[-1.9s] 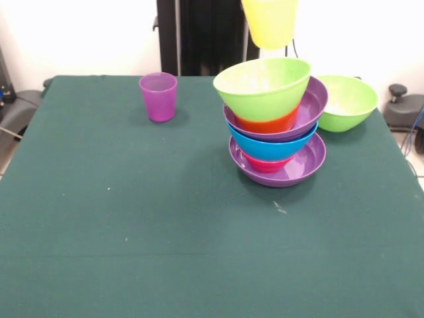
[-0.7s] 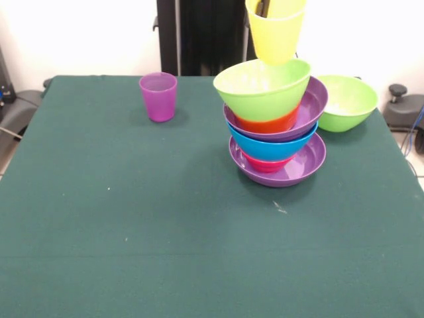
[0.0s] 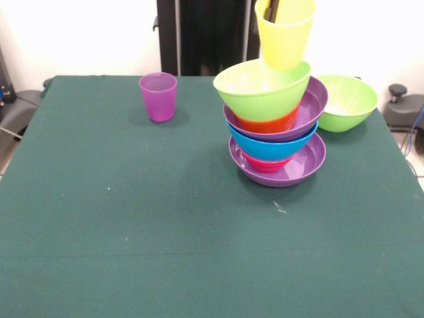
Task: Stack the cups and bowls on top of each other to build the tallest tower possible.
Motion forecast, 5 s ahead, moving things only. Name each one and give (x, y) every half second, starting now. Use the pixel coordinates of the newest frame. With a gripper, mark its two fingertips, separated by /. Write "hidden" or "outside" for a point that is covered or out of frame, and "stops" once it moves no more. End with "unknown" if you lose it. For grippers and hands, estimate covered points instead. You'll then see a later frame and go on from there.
yellow cup: (285, 33) (285, 38) (283, 45) (282, 47) (282, 48) (282, 60) (271, 174) (221, 240) (194, 298) hidden hidden
gripper: (262, 32)/(262, 32) (262, 38)/(262, 38) (260, 48)/(260, 48) (260, 51)/(260, 51) (259, 51)/(259, 51) (260, 51)/(259, 51) (273, 55)/(248, 49) (273, 55)/(248, 49) (274, 56)/(249, 50) (236, 87)/(211, 80) (206, 141)/(180, 130)

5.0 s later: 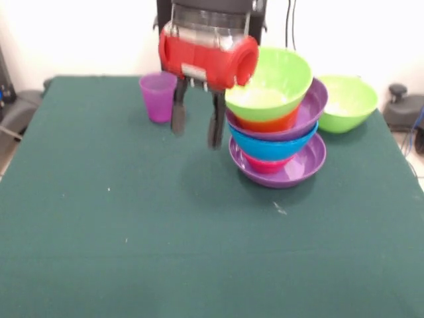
gripper: (207, 144)/(180, 133) (246, 204)/(211, 192) (334, 276)/(287, 274) outside (290, 313)/(244, 317) (203, 163)/(154, 178) (12, 19)/outside (39, 7)/outside (139, 29)/(103, 31) (188, 77)/(153, 78) (188, 97)/(157, 98)

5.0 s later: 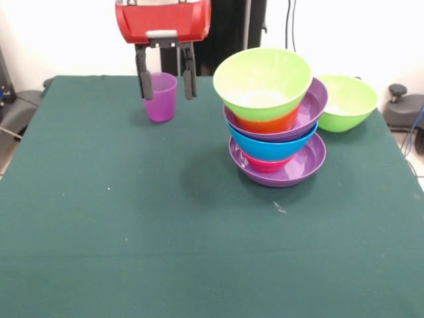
gripper: (188, 97)/(157, 98) (186, 82)/(158, 82) (197, 64)/(171, 63) (197, 79)/(173, 78) (186, 90)/(163, 88) (180, 91)/(157, 88) (181, 96)/(160, 93) (189, 105)/(169, 103) (190, 108)/(170, 105) (184, 95)/(163, 91) (182, 80)/(162, 77)

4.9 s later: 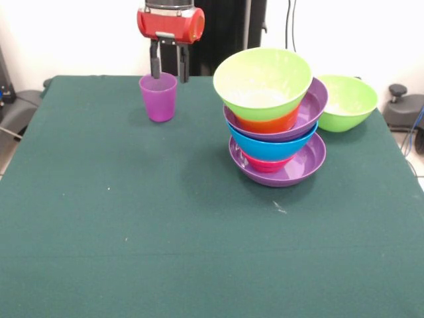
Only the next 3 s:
gripper: (182, 80)/(162, 77) (190, 78)/(170, 75) (188, 90)/(170, 87) (190, 102)/(172, 100) (195, 112)/(179, 110) (197, 98)/(180, 96) (190, 72)/(173, 69)

